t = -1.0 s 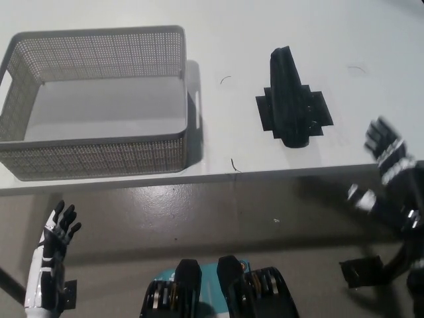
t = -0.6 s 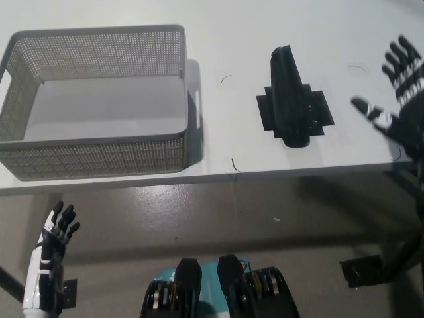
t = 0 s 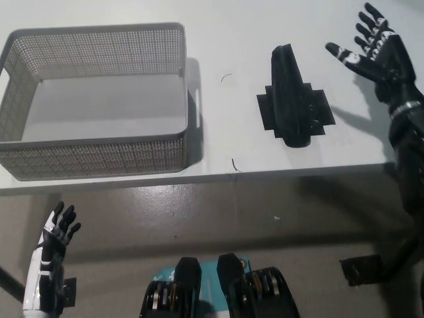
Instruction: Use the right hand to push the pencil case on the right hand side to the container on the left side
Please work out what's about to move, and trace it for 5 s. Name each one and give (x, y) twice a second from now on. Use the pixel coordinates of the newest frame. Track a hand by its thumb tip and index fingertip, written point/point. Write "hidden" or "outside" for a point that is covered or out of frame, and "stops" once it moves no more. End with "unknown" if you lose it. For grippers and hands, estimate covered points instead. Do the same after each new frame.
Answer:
black pencil case: (291, 98) (291, 98) (291, 98) (288, 98) (282, 99) (258, 100) (216, 103) (207, 101) (201, 102) (205, 102) (206, 102)
left robot hand: (46, 231)/(61, 202) (47, 232)/(63, 202) (48, 231)/(63, 199) (45, 232)/(62, 195) (41, 235)/(60, 191) (36, 234)/(57, 187) (33, 236)/(55, 185) (33, 233)/(56, 180) stops
right robot hand: (327, 45)/(366, 4) (307, 31)/(343, 5) (286, 52)/(318, 30) (280, 71)/(306, 49) (272, 78)/(297, 58) (253, 84)/(277, 65) (214, 88)/(238, 73) (190, 87)/(219, 65) (177, 80)/(207, 59) (207, 63)/(238, 45) (282, 22)/(315, 7)

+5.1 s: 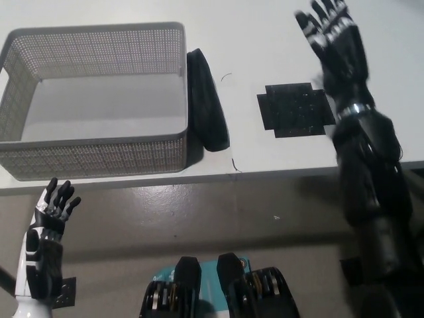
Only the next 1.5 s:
left robot hand: (32, 231)/(54, 178) (30, 227)/(53, 175) (27, 219)/(50, 166) (29, 218)/(52, 166)
right robot hand: (297, 14)/(330, 0) (348, 107)/(383, 58) (385, 209)/(423, 137) (326, 216)/(360, 156)

